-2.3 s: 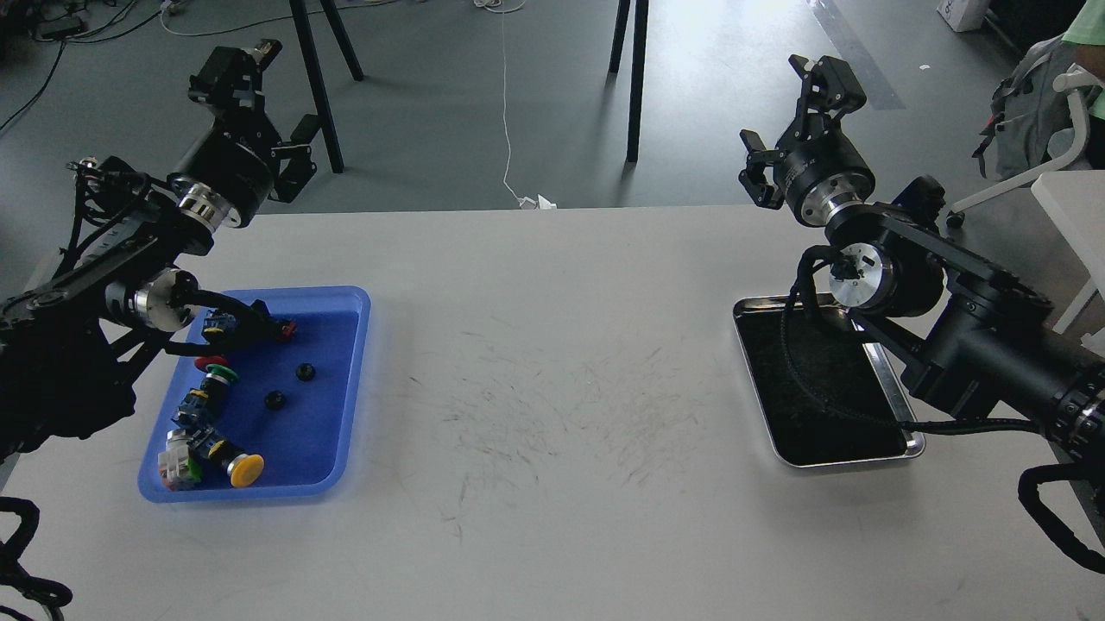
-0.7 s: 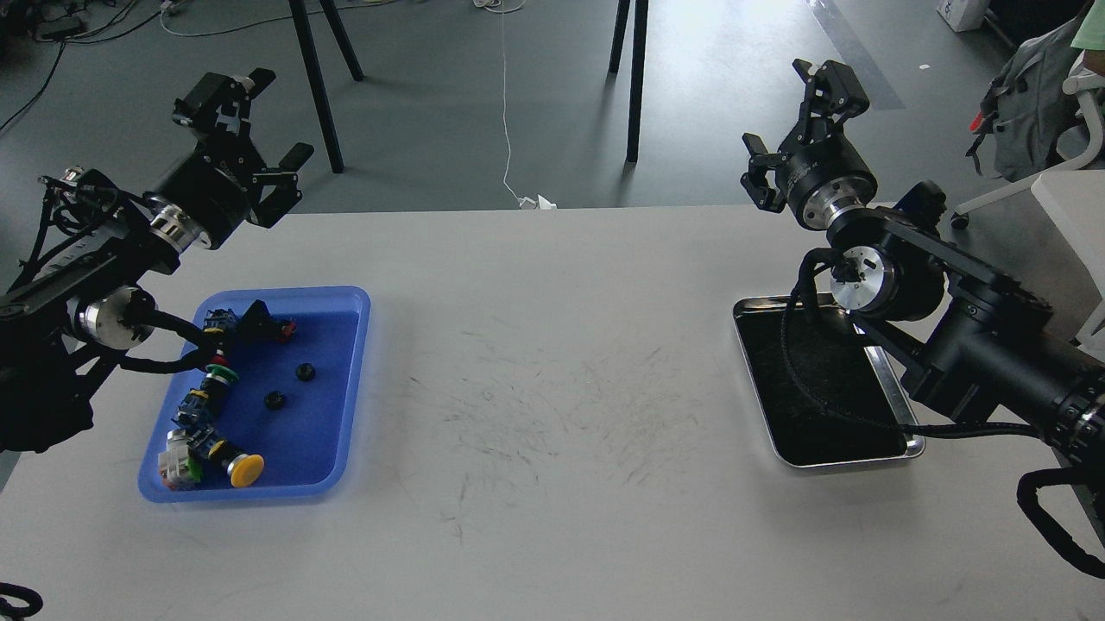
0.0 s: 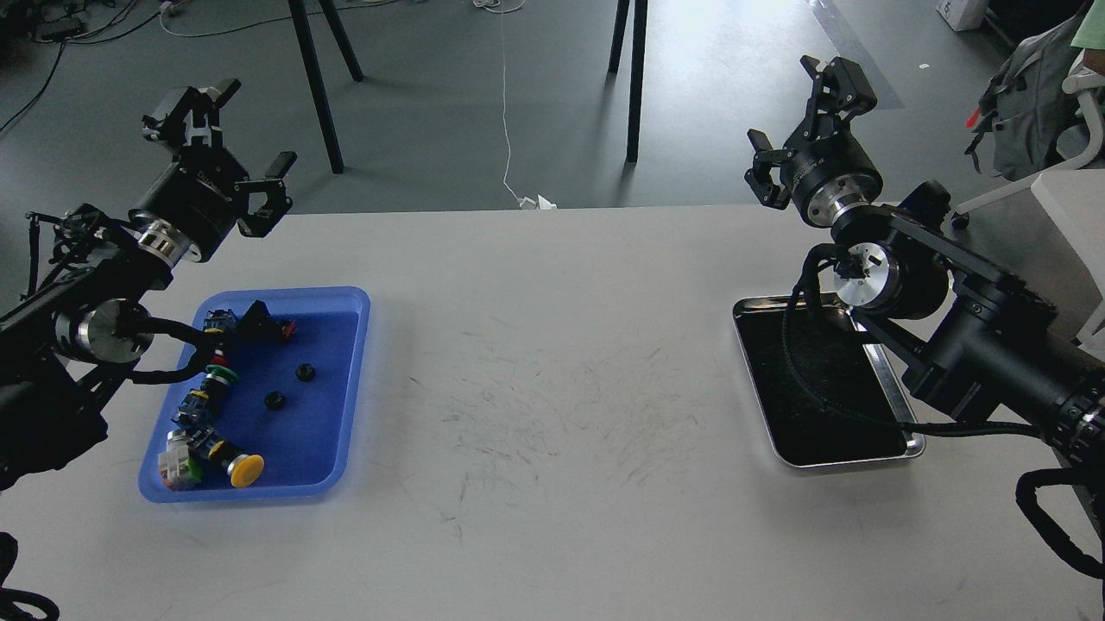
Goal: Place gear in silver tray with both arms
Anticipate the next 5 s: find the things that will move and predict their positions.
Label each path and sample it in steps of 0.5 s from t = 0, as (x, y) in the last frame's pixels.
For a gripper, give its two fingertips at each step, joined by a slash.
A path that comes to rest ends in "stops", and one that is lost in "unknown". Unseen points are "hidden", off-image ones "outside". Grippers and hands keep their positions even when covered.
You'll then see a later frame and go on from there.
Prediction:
robot's left gripper: (234, 87)/(289, 152) (200, 92)/(255, 154) (160, 78)/(233, 134) (233, 123)/(275, 185) (139, 119)/(203, 177) (169, 134)/(224, 193) (184, 78)/(220, 150) (246, 132)/(238, 189) (285, 191)/(244, 214) (281, 176)/(239, 200) (316, 263)/(267, 256)
robot's right gripper: (807, 62)/(757, 128) (806, 63)/(757, 129) (799, 69)/(751, 134) (794, 75)/(747, 140) (786, 78)/(740, 143) (789, 84)/(742, 148) (791, 84)/(743, 148) stops

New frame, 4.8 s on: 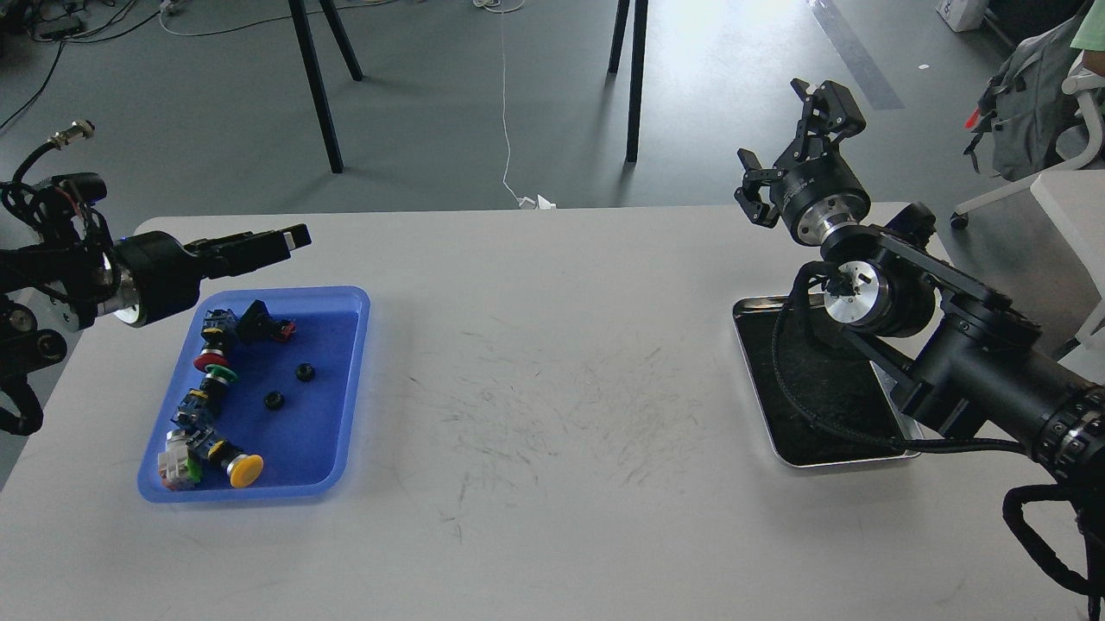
robot's left gripper: (305, 238)/(256, 244) (292, 244)/(241, 233) (299, 307)/(253, 278) (311, 338)/(272, 307) (332, 367)/(294, 336) (333, 375)/(296, 348) (324, 376)/(289, 351) (322, 377)/(291, 355) (326, 374)/(302, 357) (316, 373)/(301, 363) (309, 362)/(300, 357)

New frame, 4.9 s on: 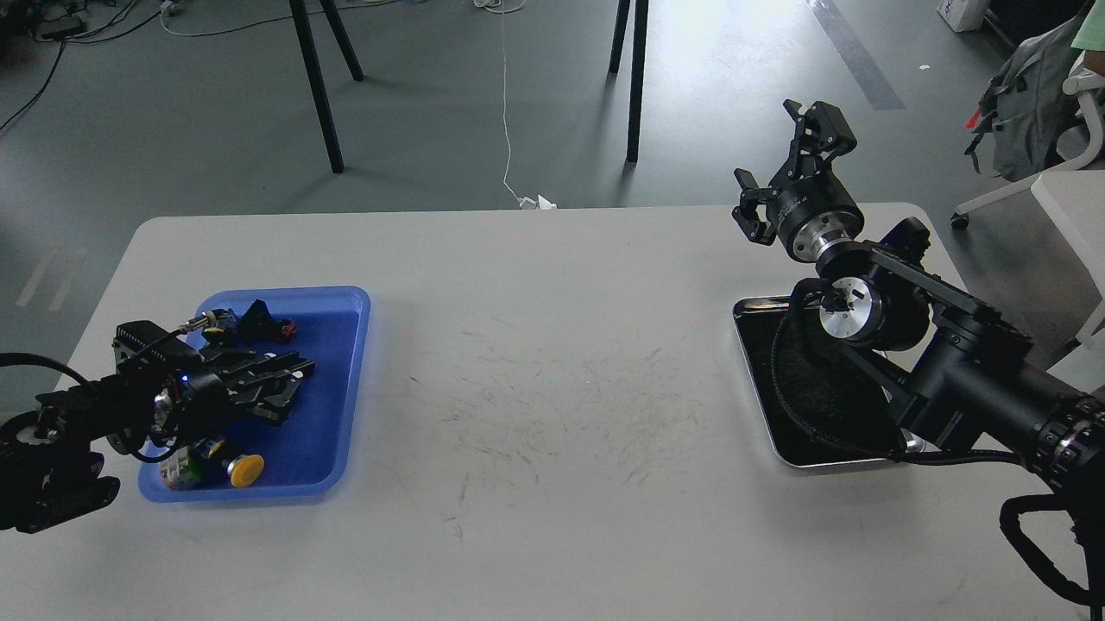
small black gear: (302, 366) (356, 296) (465, 278) (590, 344) (623, 374) (630, 384) (635, 378) (650, 376) stops
robot's left gripper: (310, 366)/(301, 360) (317, 290)/(307, 285) (474, 280)/(466, 273) (608, 354)/(601, 345) (636, 388)/(630, 378) (636, 392)/(626, 377) (644, 387)/(625, 364) (626, 341)/(586, 316) (551, 175)/(506, 194) (486, 54)/(468, 110) (449, 22)/(445, 87)
robot's right gripper: (790, 105)/(744, 167) (791, 102)/(744, 165) (798, 85)/(751, 149) (810, 74)/(764, 140) (812, 67)/(767, 133) (816, 68)/(770, 134) (816, 69)/(770, 135) (812, 69)/(766, 135) (745, 78)/(722, 148) (693, 70)/(698, 136) (646, 133)/(682, 175)

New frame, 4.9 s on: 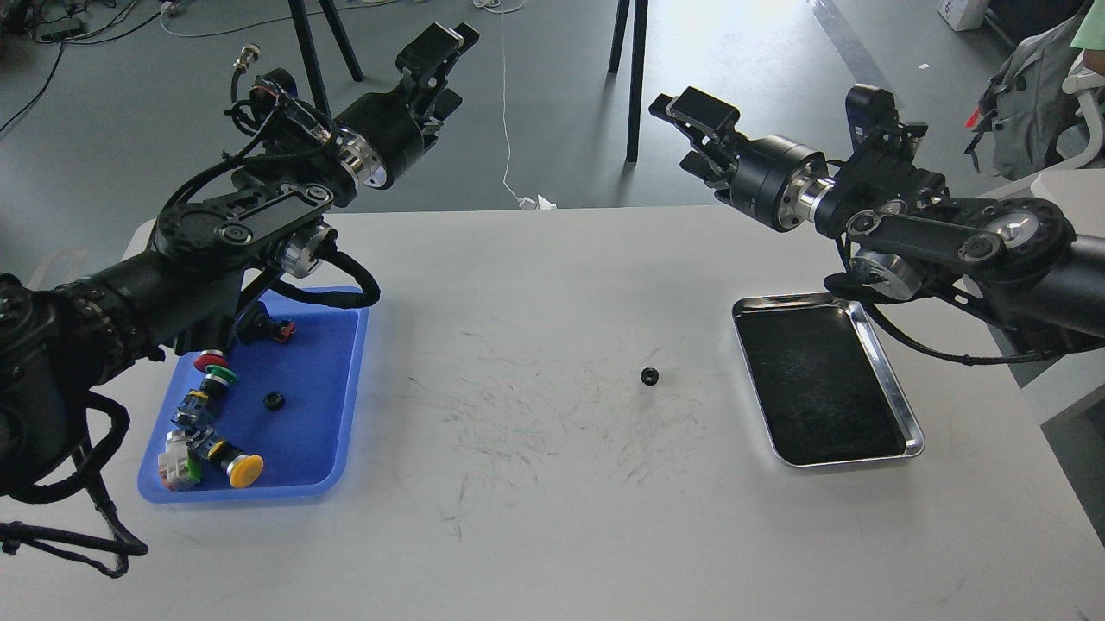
small black gear: (651, 376) (651, 376) (651, 376) (651, 376) (651, 376) (651, 376) (651, 376) (651, 376) (653, 379) (675, 344) (776, 313)
robot's left gripper: (455, 22)/(448, 85) (436, 37)/(434, 101) (418, 49)/(416, 111) (405, 50)/(405, 112) (403, 50)/(402, 112) (398, 52)/(398, 114) (386, 53)/(387, 116) (380, 53)/(381, 115) (377, 61)/(378, 123) (376, 65)/(377, 127) (379, 71)/(380, 132)
robot's right gripper: (648, 125)/(681, 171) (640, 267)/(690, 248) (645, 359)/(685, 320) (642, 385)/(678, 344) (637, 397)/(666, 354) (646, 394)/(666, 363) (640, 382)/(655, 359) (641, 384)/(654, 363) (647, 382)/(654, 371) (658, 353)/(663, 345) (762, 317)/(769, 309)

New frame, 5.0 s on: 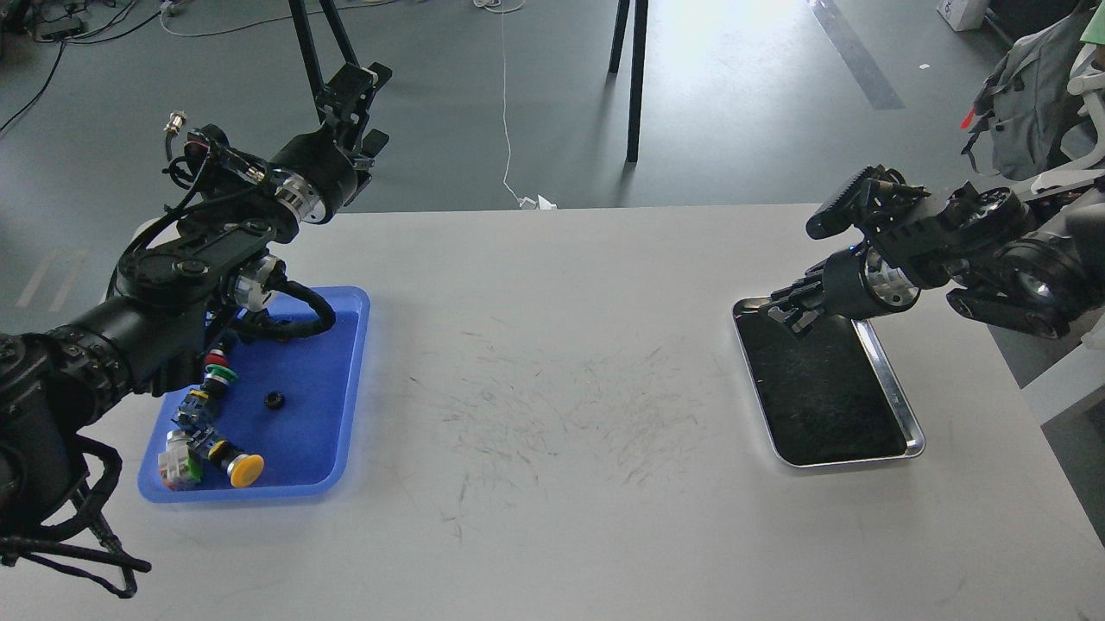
small black gear: (779, 312) (772, 397) (780, 381) (788, 366) stops
robot's left gripper: (379, 71)/(380, 132) (377, 74)/(378, 135) (354, 82)/(361, 143) (286, 51)/(309, 116) (231, 54)/(281, 112) (301, 89)/(314, 151) (225, 67)/(223, 128) (286, 98)/(290, 158) (241, 77)/(245, 140) (244, 114)/(241, 174) (287, 182)/(254, 220)
robot's right gripper: (765, 316)/(772, 309) (809, 332)/(818, 324) (802, 341)/(825, 319) (764, 316)/(800, 285) (695, 206)/(739, 191) (689, 169)/(733, 161) (681, 146)/(725, 147) (680, 140)/(724, 142) (683, 158)/(726, 162) (683, 167)/(726, 172) (679, 183)/(721, 194)

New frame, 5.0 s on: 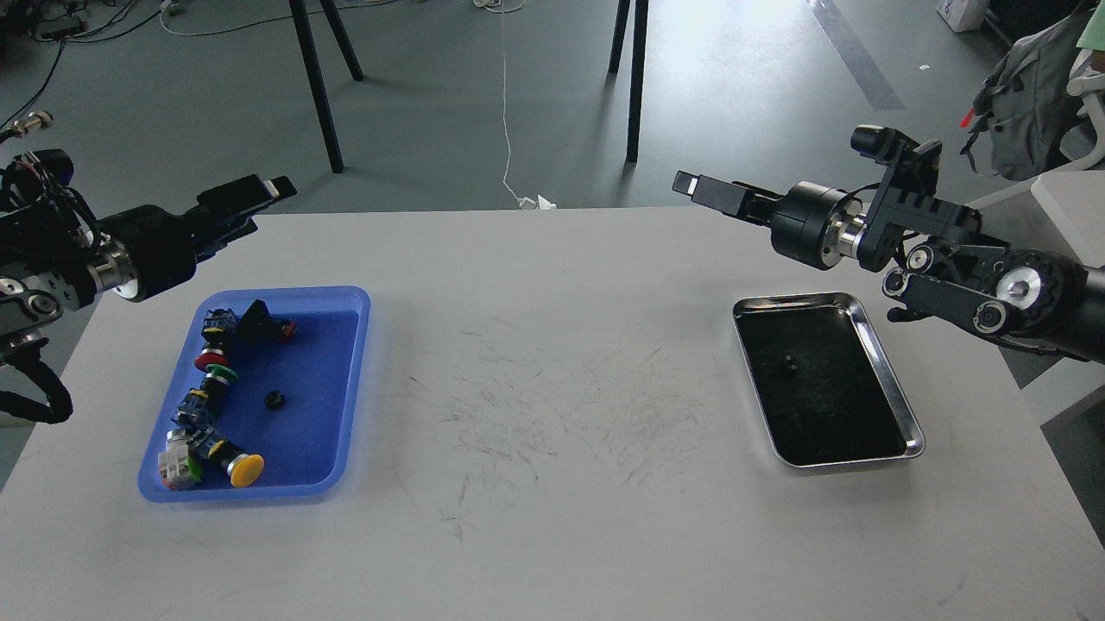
robot's left gripper: (286, 183)/(253, 220) (269, 254)/(221, 270) (249, 261)/(197, 272) (222, 293)/(166, 300) (267, 335)/(214, 335) (320, 379)/(271, 364) (314, 393)/(265, 371) (307, 391)/(256, 373) (289, 389)/(237, 373) (314, 389)/(265, 372) (297, 400)/(251, 385)
robot's right gripper: (679, 183)/(721, 195) (679, 208)/(719, 221) (681, 214)/(720, 227) (678, 219)/(717, 232) (677, 228)/(716, 242) (668, 235)/(707, 248) stops

